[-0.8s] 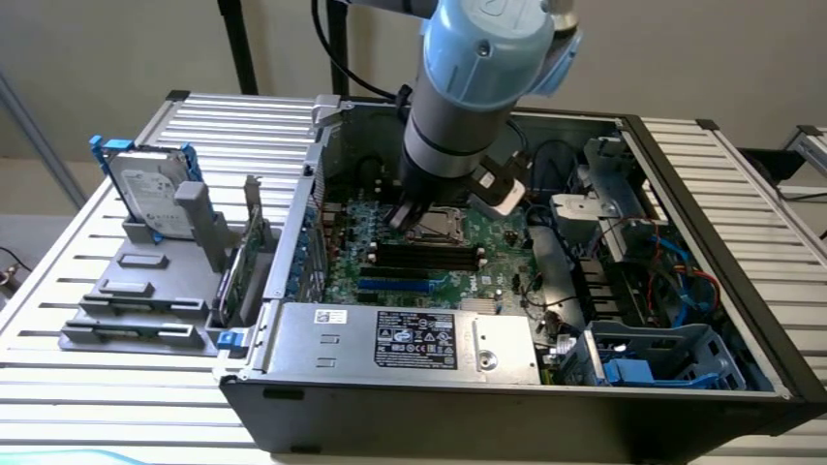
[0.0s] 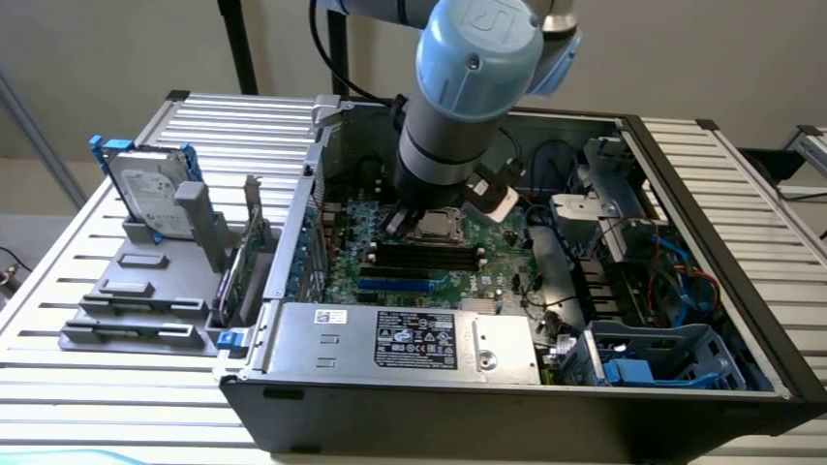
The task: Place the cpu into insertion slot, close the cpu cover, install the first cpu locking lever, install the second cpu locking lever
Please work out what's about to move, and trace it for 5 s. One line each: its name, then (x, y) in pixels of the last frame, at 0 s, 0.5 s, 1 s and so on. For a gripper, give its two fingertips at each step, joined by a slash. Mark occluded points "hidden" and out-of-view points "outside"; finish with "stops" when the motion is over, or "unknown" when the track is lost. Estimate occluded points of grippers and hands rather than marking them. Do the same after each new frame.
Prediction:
gripper: (409, 227)/(410, 226) (406, 232)/(406, 231) (404, 235)/(405, 234) (402, 237)/(402, 236) (400, 237)/(400, 237) stops

